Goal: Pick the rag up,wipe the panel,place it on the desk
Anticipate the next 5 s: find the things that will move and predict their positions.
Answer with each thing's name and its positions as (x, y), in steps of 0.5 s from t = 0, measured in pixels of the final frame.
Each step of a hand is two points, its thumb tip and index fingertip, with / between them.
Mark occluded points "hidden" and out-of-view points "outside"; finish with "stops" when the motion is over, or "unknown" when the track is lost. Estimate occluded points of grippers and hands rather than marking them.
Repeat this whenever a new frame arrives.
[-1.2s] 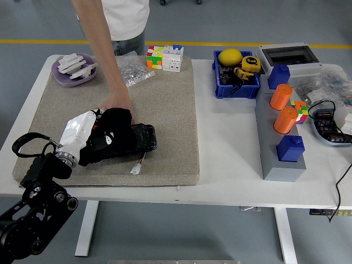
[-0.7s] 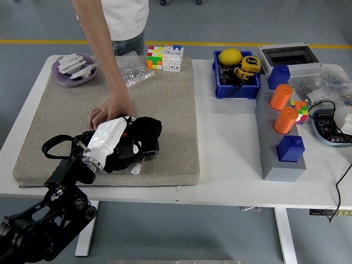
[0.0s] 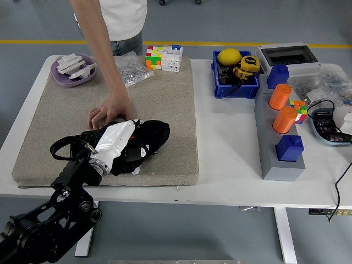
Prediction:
black rag: (140, 147) (120, 140) (93, 136) (66, 136) (52, 138) (42, 141) (46, 144) stops
black and white robot hand: (151, 143)/(150, 124) (130, 135)/(128, 116) (102, 129)/(97, 112) (77, 128)/(68, 113) (63, 129)/(52, 115) (53, 131)/(40, 118) (60, 126)/(37, 107) (28, 96)/(15, 83) (17, 86)/(11, 78) (17, 89)/(13, 83) (21, 89)/(17, 82)
human hand: (130, 123)/(105, 125) (131, 123)/(105, 125) (131, 124)/(105, 125) (131, 124)/(105, 125) (139, 78)/(121, 81) (147, 20)/(141, 25) outside outside outside outside outside

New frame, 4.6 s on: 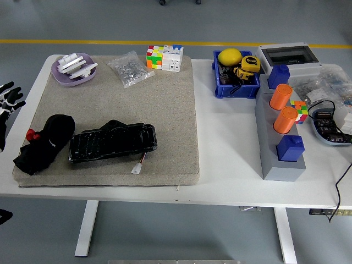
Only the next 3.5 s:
black and white robot hand: (18, 90)/(13, 84) (21, 89)/(18, 81) (27, 90)/(25, 83) (26, 86)/(24, 80) (21, 85)/(22, 78) (22, 88)/(23, 80) stops

